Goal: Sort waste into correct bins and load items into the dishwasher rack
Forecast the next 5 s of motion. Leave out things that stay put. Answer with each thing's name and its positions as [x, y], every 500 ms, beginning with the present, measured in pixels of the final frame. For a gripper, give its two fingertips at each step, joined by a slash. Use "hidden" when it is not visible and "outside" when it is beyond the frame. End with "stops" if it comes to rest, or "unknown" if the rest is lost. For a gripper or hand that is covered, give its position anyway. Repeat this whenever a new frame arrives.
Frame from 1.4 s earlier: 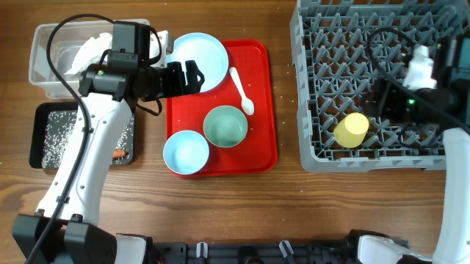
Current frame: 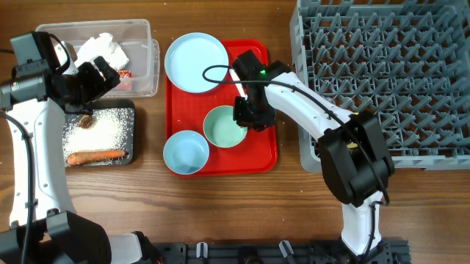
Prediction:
green bowl: [225, 126] [273, 78] [321, 30] [343, 7] [345, 10] [333, 17] [322, 41] [320, 46] [320, 46] [320, 46] hidden
light blue bowl: [186, 152] [186, 152] [186, 152] [186, 152] [186, 152] [186, 152] [186, 152] [186, 152] [188, 149] [238, 105] [319, 68]
robot's right gripper: [243, 125]/[248, 126] [245, 125]/[246, 125] [344, 43]/[344, 43] [354, 8]/[355, 8] [357, 11]/[357, 11] [337, 20]/[347, 19] [299, 37]/[321, 26] [214, 113]/[235, 107] [206, 144]/[213, 144] [243, 130]/[243, 130] [378, 59]/[378, 59]

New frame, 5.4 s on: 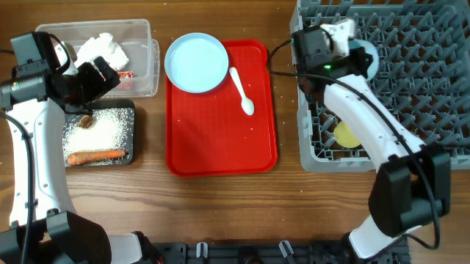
light blue bowl: [360, 61] [362, 64] [357, 66] [346, 69] [340, 75] [333, 80] [327, 85] stops
light blue plate: [197, 62] [197, 62] [197, 62] [197, 62] [197, 62] [197, 62] [197, 63] [195, 70] [193, 77] [218, 78] [263, 43]
robot's right gripper: [371, 58]/[371, 58] [379, 53]/[379, 53] [357, 61]/[357, 61] [353, 67]/[354, 66] [312, 83]/[335, 64] [242, 92]/[269, 69] [213, 58]/[235, 61] [214, 73]/[228, 79] [222, 86]/[224, 87] [240, 98]/[240, 98] [300, 48]/[301, 48]

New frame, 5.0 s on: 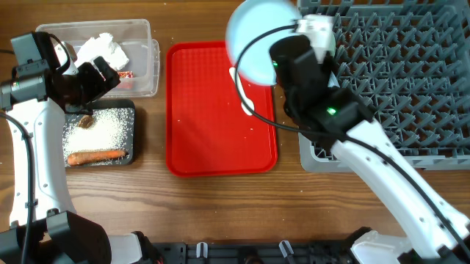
light blue plate: [266, 41] [351, 30] [371, 40] [364, 53] [366, 56] stops
robot's right gripper: [311, 45]/[311, 45] [452, 38]/[452, 39] [406, 42]/[406, 42] [360, 41]/[393, 43] [236, 84]/[260, 76] [240, 105]/[259, 106] [237, 107]/[252, 111] [239, 112]/[242, 113] [235, 105]/[256, 112] [232, 99]/[250, 105] [237, 99]/[240, 101]

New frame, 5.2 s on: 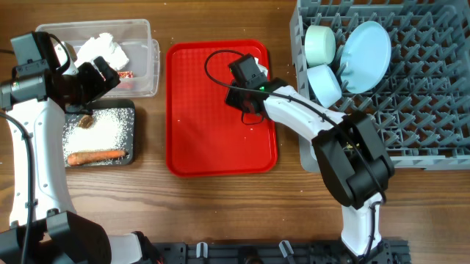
white plastic spoon: hidden hidden [248, 100] [248, 99] [249, 101] [248, 105] hidden [392, 88] [384, 98] [380, 100] [379, 100]
robot's right gripper: [236, 99]/[238, 100] [246, 117]/[246, 117] [237, 99]/[256, 100] [243, 111]/[261, 114] [245, 113]/[254, 114] [242, 110]/[252, 110] [295, 76]/[307, 78] [385, 94]/[396, 100] [380, 104]/[400, 115] [368, 103]/[408, 121] [388, 134]/[436, 151]

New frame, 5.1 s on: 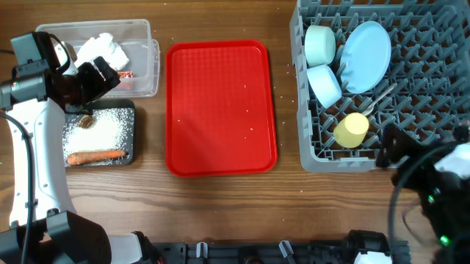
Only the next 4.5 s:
robot's left gripper: [87, 98]/[118, 76] [87, 98]/[117, 76] [87, 98]/[117, 76] [87, 98]/[117, 76] [111, 78]/[151, 66] [133, 108]/[169, 108] [130, 132]/[165, 133] [128, 140]/[163, 139] stops
robot's right gripper: [387, 124]/[433, 140] [339, 134]/[374, 135] [328, 138]/[368, 131] stops

